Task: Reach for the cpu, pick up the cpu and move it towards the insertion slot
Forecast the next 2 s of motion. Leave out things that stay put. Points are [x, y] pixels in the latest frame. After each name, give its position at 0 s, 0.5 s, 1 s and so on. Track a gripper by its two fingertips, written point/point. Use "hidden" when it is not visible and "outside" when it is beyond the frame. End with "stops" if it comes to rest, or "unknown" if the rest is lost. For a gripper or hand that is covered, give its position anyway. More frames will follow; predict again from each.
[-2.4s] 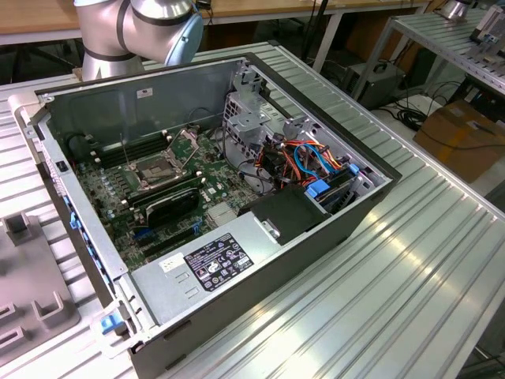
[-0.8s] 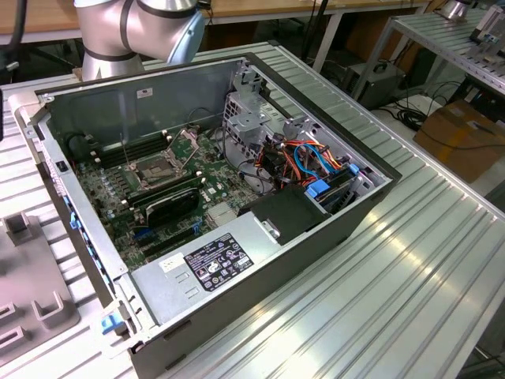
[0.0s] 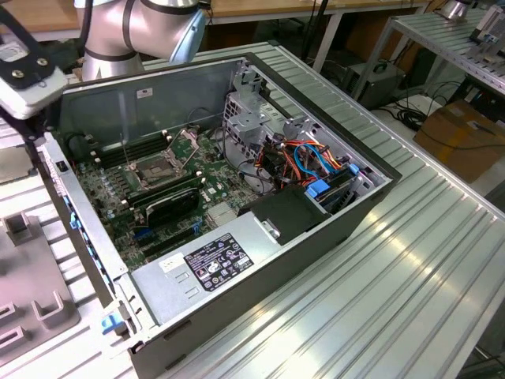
square silver CPU: [10, 164] [37, 155] [65, 146] [92, 136] [114, 129]
gripper: [0, 172]/[36, 163] [25, 163]/[62, 154] [49, 154]/[87, 144] [74, 145]/[113, 135] [94, 137]/[133, 127]

